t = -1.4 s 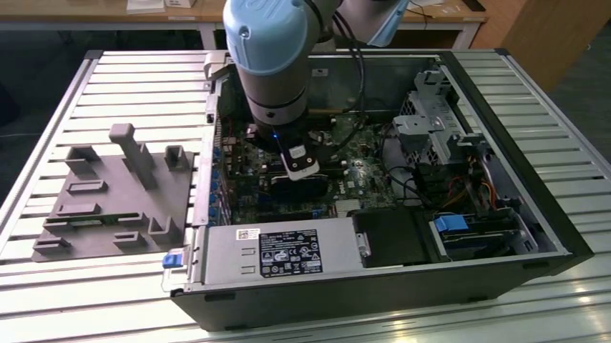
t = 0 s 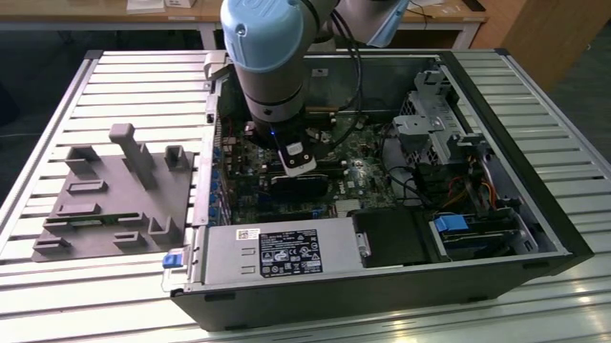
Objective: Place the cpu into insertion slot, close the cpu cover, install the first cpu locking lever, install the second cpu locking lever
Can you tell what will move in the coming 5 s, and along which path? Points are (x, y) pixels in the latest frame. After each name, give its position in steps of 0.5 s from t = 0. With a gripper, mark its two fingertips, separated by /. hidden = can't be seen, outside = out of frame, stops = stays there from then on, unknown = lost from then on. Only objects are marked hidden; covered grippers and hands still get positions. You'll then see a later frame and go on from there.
gripper: (287, 157)/(287, 157) (287, 153)/(287, 153) (287, 146)/(287, 146) (288, 142)/(287, 142) (288, 140)/(288, 140) (292, 142)/(292, 142) (297, 143)/(297, 143) (302, 144)/(302, 144) (304, 145)/(304, 145) (304, 148)/(304, 148) (304, 150)/(304, 150)

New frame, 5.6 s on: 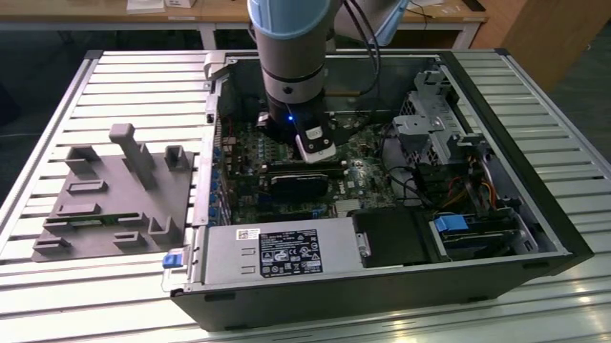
gripper: (300, 153)/(299, 153) (298, 155)/(298, 155) (297, 155)/(297, 155) (294, 156)/(293, 156) (292, 158)/(292, 158) stops

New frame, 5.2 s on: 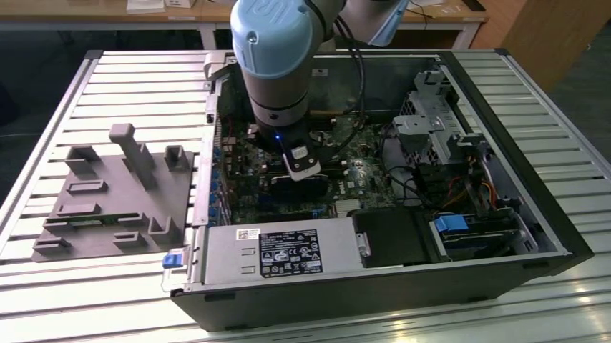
gripper: (288, 159)/(288, 159) (288, 159)/(287, 159) (287, 160)/(287, 160) (287, 159)/(287, 159) (287, 155)/(287, 155) (287, 151)/(287, 151) (291, 150)/(291, 150) (299, 149)/(299, 149) (307, 149)/(306, 149) (312, 149)/(312, 149) (313, 149)/(312, 149)

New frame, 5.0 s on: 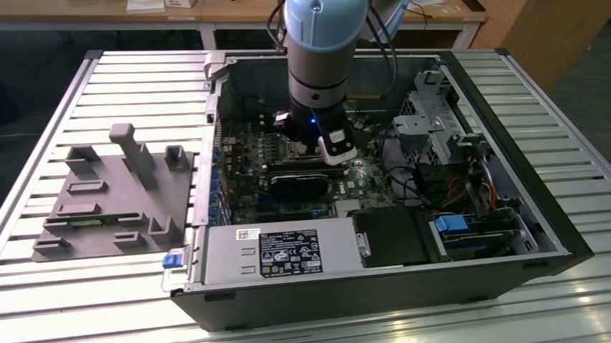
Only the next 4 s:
gripper: (313, 149)/(312, 149) (313, 151)/(313, 151) (312, 150)/(312, 150) (311, 148)/(311, 148) (311, 145)/(311, 145) (313, 143)/(313, 143) (314, 142)/(314, 142) (314, 139)/(314, 139) (315, 136)/(315, 136)

